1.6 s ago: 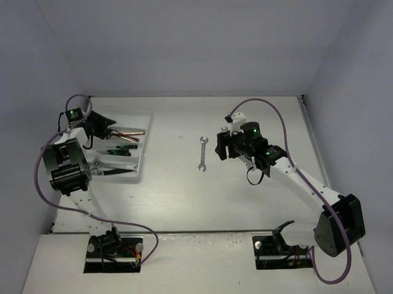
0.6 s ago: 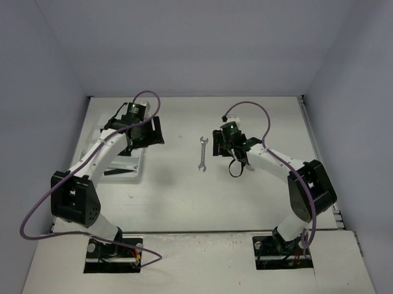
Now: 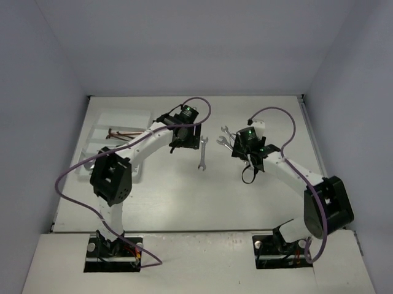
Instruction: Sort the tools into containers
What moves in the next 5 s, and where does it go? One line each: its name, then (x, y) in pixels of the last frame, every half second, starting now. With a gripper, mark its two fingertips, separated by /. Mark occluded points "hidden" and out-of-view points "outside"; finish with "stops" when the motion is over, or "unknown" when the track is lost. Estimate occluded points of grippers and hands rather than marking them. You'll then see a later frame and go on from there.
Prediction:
medium silver wrench: (203, 154) (203, 154) (202, 153) (190, 149) (176, 138) (151, 126) (131, 117) (128, 118) stops
large silver wrench: (236, 153) (236, 153) (236, 153) (236, 153) (236, 153) (236, 153) (236, 153) (236, 153) (236, 153) (236, 153) (227, 155)
robot's left gripper: (180, 147)/(195, 148) (195, 153)/(208, 155) (197, 153)/(206, 155) (191, 152)/(194, 152) (175, 140)/(178, 139) (155, 130)/(158, 129) (125, 117)/(126, 115) (128, 119)/(130, 112) (125, 107)/(132, 95) (177, 140)/(191, 136) (169, 151)/(183, 149)
robot's right gripper: (236, 152)/(250, 155) (246, 157)/(260, 160) (246, 158)/(260, 161) (246, 158)/(260, 161) (245, 159)/(260, 162) (245, 159)/(260, 162) (244, 159)/(259, 162) (245, 161)/(260, 163) (248, 156)/(263, 157) (236, 157)/(250, 155) (224, 161)/(236, 157)

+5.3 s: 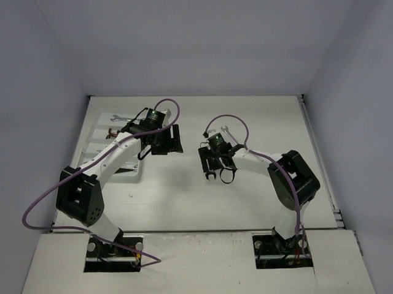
large silver wrench: (211, 158) (212, 159) (212, 159) (211, 158) (203, 153) (179, 139) (156, 125) (126, 121) (122, 118) (123, 119) hidden
robot's left gripper: (167, 153)/(181, 151) (190, 147)/(204, 148) (205, 158)/(219, 162) (206, 158)/(214, 160) (199, 154)/(202, 154) (177, 140)/(181, 140) (153, 127)/(157, 125) (118, 120)/(119, 117) (123, 120)/(124, 117) (121, 119)/(125, 108) (143, 111)/(152, 103)
robot's right gripper: (204, 168)/(217, 165) (239, 149)/(254, 151) (249, 159)/(264, 163) (251, 158)/(266, 163) (253, 158)/(268, 162) (253, 158)/(268, 162) (252, 159)/(267, 163) (252, 159)/(267, 163) (251, 160)/(266, 164) (246, 150)/(262, 151) (232, 139)/(244, 138)

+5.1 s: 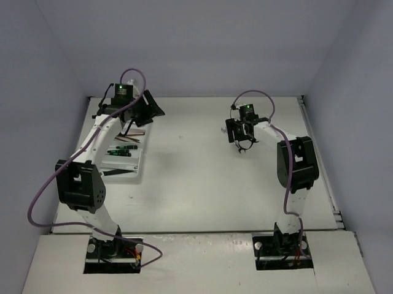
small silver wrench: (233, 140) (230, 140) (215, 148) (201, 157) (197, 157) (195, 154) (170, 136) (142, 122) (129, 122) stops
robot's left gripper: (151, 120)/(162, 113) (146, 145)/(159, 141) (156, 151)/(169, 147) (172, 154)/(183, 149) (182, 153)/(192, 147) (190, 144)/(192, 143) (178, 133)/(179, 132) (122, 104)/(123, 103) (120, 116)/(124, 107) (100, 112)/(108, 101) (83, 140)/(99, 131)
robot's right gripper: (230, 140)/(242, 137) (229, 141)/(237, 138) (212, 148)/(214, 147) (199, 159)/(201, 158) (195, 157)/(197, 156) (191, 151)/(193, 150) (196, 143)/(207, 139) (221, 144)/(234, 141) (224, 145)/(239, 142) (231, 141)/(250, 139) (256, 133)/(283, 133)

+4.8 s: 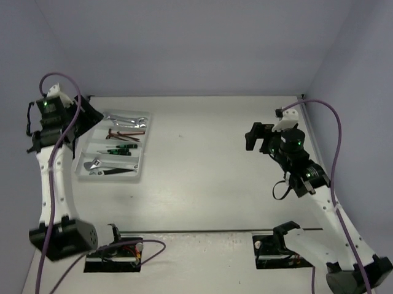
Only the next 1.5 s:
robot's left gripper: (89, 125)/(102, 116) (85, 174)/(103, 165) (84, 187)/(102, 177) (86, 196)/(104, 186)
robot's right gripper: (246, 134)/(271, 134) (269, 143)/(297, 143) (276, 155)/(305, 156) (278, 158)/(307, 160)

